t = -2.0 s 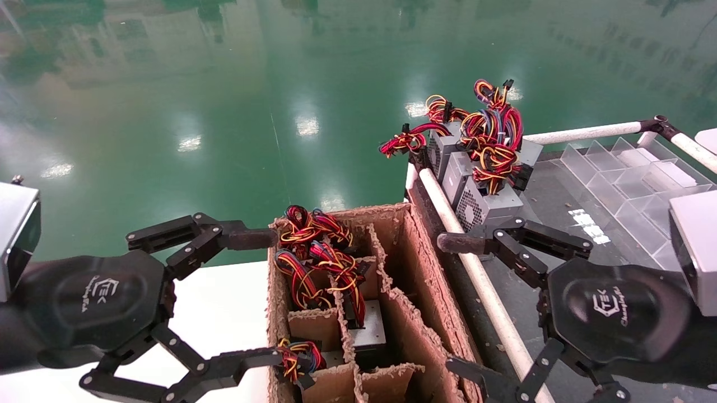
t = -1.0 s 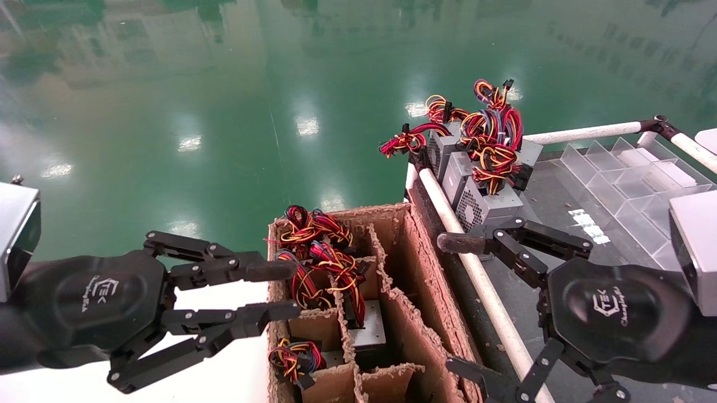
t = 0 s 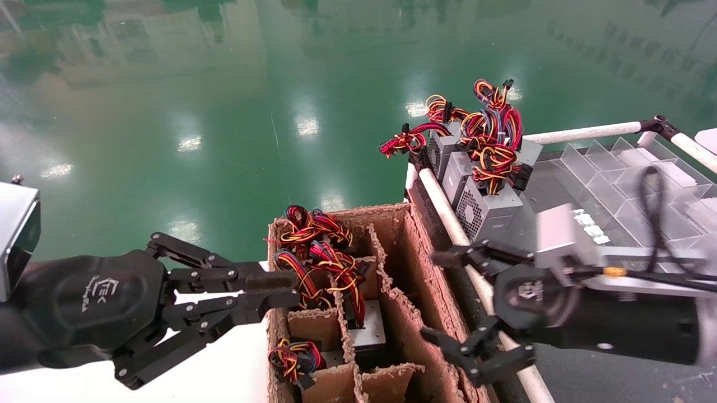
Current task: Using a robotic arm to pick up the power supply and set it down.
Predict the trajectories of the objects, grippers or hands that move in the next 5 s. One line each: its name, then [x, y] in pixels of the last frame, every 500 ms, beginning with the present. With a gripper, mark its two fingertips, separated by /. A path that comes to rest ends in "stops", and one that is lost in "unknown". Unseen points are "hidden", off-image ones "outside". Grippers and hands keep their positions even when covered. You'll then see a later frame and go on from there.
grey power supply with colored cables: [313, 367] [313, 367] [313, 367] [313, 365] [313, 361] [316, 356] [320, 350] [334, 325] [348, 301] [439, 270] [550, 239]
robot's left gripper: [298, 295]/[298, 285] [296, 310]/[296, 272] [285, 340]/[286, 249] [274, 358]/[277, 238] stops
robot's right gripper: [409, 337]/[423, 273] [342, 384]/[359, 319] outside/[313, 347] [276, 400]/[297, 341] [274, 383]/[290, 346] [276, 367]/[282, 354] [281, 350]/[282, 347] [292, 313]/[293, 310] [324, 237]/[326, 235] [426, 132]/[428, 130] [559, 114]/[560, 112]

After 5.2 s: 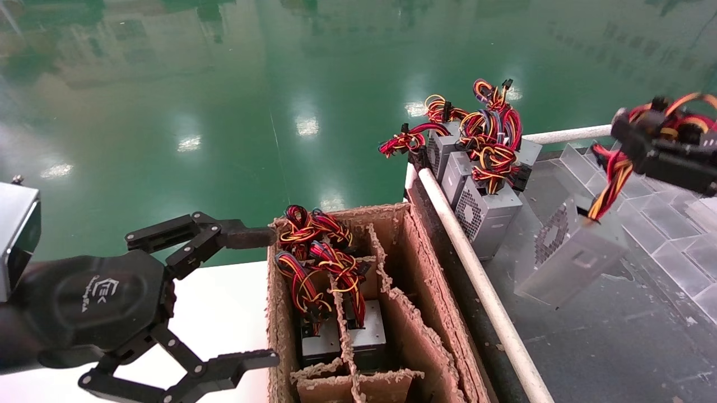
grey power supply with colored cables: [594, 226] [556, 219] [541, 204] [535, 197] [531, 198] [528, 200] [526, 203] stops
robot's right gripper: [578, 129]/[579, 128] [554, 140]/[556, 138] [539, 127]/[541, 126] [518, 123]/[519, 122] [510, 130]/[512, 129] [509, 126]/[513, 123] [509, 120]/[523, 109] [516, 103]/[543, 81] [516, 117]/[545, 85] [501, 151]/[527, 109] [479, 201]/[499, 147]

